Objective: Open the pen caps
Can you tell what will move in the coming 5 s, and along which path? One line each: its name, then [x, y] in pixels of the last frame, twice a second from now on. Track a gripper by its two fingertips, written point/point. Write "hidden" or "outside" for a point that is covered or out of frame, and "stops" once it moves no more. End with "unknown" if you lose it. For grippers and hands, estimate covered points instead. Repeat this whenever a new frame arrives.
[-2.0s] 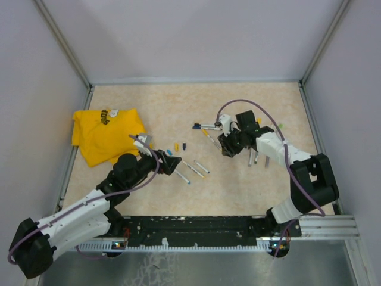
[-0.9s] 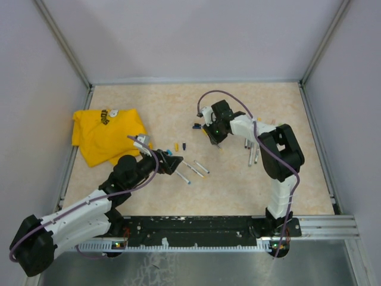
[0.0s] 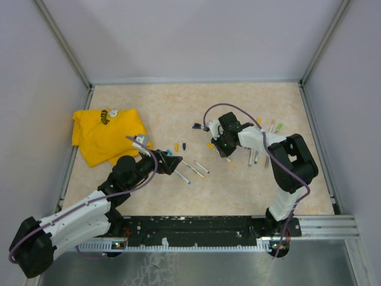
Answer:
white pen with yellow tip: [221, 154] [222, 156] [222, 156] [222, 156] [218, 153] [213, 153] [211, 154] [209, 155] stops
yellow pen cap: [210, 146] [211, 147] [211, 147] [210, 147] [207, 143] [201, 144] [199, 145] [198, 146] [197, 147] [198, 147] [194, 143]
robot's left gripper: [168, 152]/[181, 157] [168, 153]/[182, 158] [169, 154]/[183, 158] [171, 154]/[184, 158] [175, 156]/[185, 163] [178, 154]/[186, 159] [182, 148]/[190, 152] [187, 145]/[194, 147] [193, 142]/[200, 142] [200, 142]/[201, 141] [203, 143]/[203, 143]
robot's right gripper: [222, 155]/[223, 154] [223, 157]/[225, 156] [222, 158]/[225, 155] [222, 156]/[222, 155] [219, 155]/[219, 154] [213, 153]/[214, 153] [210, 155]/[210, 155] [208, 156]/[209, 155] [208, 156]/[208, 156] stops

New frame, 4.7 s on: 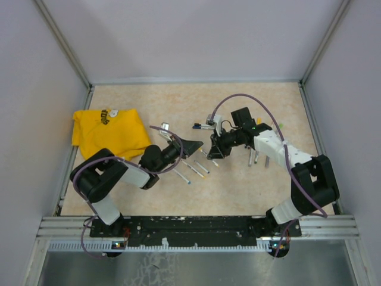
yellow pen cap: [199, 148] [189, 138] [177, 128] [164, 136] [160, 153] [161, 155] [162, 157] [163, 157] [163, 158] [165, 159] [170, 160]
robot's left gripper: [202, 142]/[202, 142] [203, 143]/[204, 143] [176, 121]/[176, 121] [162, 131]/[163, 131] [160, 147]/[161, 147] [162, 150]/[163, 150] [163, 151]/[164, 151] [163, 152]/[164, 151] [164, 152]/[164, 152] [165, 154]/[166, 154] [171, 156]/[172, 156]
robot's right gripper: [207, 157]/[209, 155] [205, 158]/[206, 156] [204, 161]/[204, 160] [209, 157]/[209, 156] [213, 155]/[214, 155] [214, 157]/[214, 156] [213, 160]/[213, 159] [212, 162]/[212, 161] [210, 161]/[211, 160] [210, 162]/[213, 158] [209, 155]/[214, 149]

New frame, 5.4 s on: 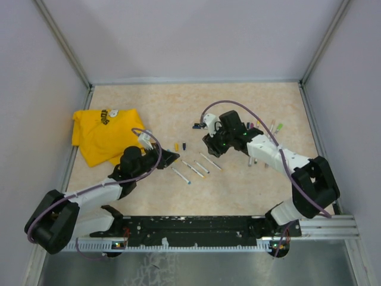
yellow pen cap: [176, 160] [180, 158] [186, 155] [191, 153] [193, 152] [193, 152] [194, 152] hidden hidden hidden [192, 146]
robot's left gripper: [178, 155]/[179, 155] [181, 153]/[182, 153] [187, 150]/[188, 150] [192, 150]/[193, 149] [194, 148]/[195, 148] [194, 149]/[195, 148] [194, 148]/[195, 148] [194, 145]/[196, 145] [193, 145]/[194, 145] [190, 144]/[193, 144] [187, 142]/[192, 141]

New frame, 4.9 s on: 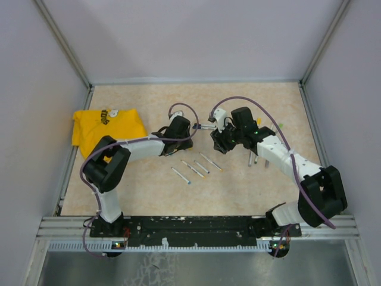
white pen with dark blue tip: [209, 128] [209, 128] [209, 128] [209, 128] [209, 128] [209, 128] [209, 130] [215, 138] [224, 147] stops
dark blue pen cap: [196, 127] [196, 127] [196, 127] [196, 127] [196, 127] [196, 127] [196, 129] [203, 135] [211, 141] stops
robot's left gripper: [187, 144]/[192, 143] [180, 134]/[190, 133] [166, 138]/[184, 141] [161, 143]/[178, 147] [160, 146]/[177, 150] [160, 146]/[177, 151] [160, 146]/[177, 151] [159, 146]/[177, 150] [161, 147]/[177, 152] [163, 148]/[179, 153] [164, 148]/[180, 153]
robot's right gripper: [215, 147]/[221, 140] [215, 147]/[221, 140] [217, 142]/[223, 134] [210, 135]/[210, 125] [212, 131]/[211, 124] [213, 132]/[212, 127] [214, 134]/[213, 131] [219, 137]/[219, 137] [229, 149]/[230, 149] stops

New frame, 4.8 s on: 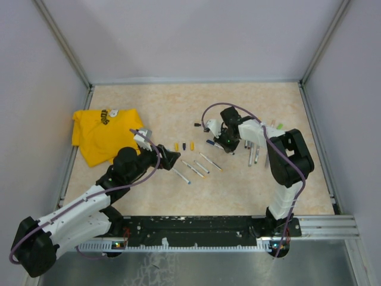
white pen with dark blue tip: [222, 148] [222, 148] [223, 148] [222, 148] [222, 147] [221, 148] [220, 149] [217, 144] [213, 143] [211, 145] [211, 146]
dark blue pen cap: [210, 142] [210, 141] [211, 141] [210, 141] [210, 141] [209, 142] [208, 144] [205, 137] [202, 134] [200, 136] [199, 136]
robot's left gripper: [164, 148]/[179, 153] [165, 149]/[180, 154] [166, 149]/[181, 154] [168, 150]/[182, 154] [171, 150]/[185, 154] [173, 150]/[186, 154] [174, 150]/[187, 155] [175, 149]/[187, 153] [174, 147]/[184, 151] [175, 146]/[184, 150] [181, 149]/[189, 151]
robot's right gripper: [227, 151]/[228, 150] [227, 151]/[228, 149] [228, 151]/[229, 149] [227, 151]/[228, 149] [226, 151]/[227, 149] [225, 151]/[226, 149] [225, 151]/[225, 151] [222, 145]/[223, 145] [218, 145]/[219, 144] [216, 149]/[217, 149] [215, 149]/[215, 149]

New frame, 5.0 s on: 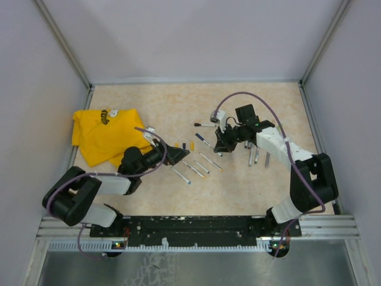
white pen with dark blue tip: [211, 146] [210, 146] [210, 146] [210, 147] [210, 148] [211, 149] [210, 150] [207, 151] [207, 154] [213, 150] [218, 148]
dark blue pen cap: [199, 136] [199, 136] [198, 137] [199, 137] [200, 138] [202, 139] [201, 140] [186, 127] [174, 123] [169, 134] [168, 140]
robot's left gripper: [181, 149]/[189, 151] [183, 147]/[190, 149] [189, 143]/[197, 142] [197, 137]/[202, 136] [202, 136]/[202, 136] [204, 139]/[204, 139] [203, 139]/[203, 139] [188, 127]/[188, 127] [174, 120]/[174, 120] [167, 133]/[167, 133] [170, 140]/[170, 140]
robot's right gripper: [215, 150]/[215, 149] [215, 150]/[215, 149] [214, 150]/[214, 150] [214, 150]/[214, 150] [213, 152]/[214, 150] [208, 156]/[211, 149] [208, 154]/[208, 153] [205, 154]/[205, 153] [206, 158]/[206, 157] [213, 153]/[214, 152] [220, 152]/[220, 151]

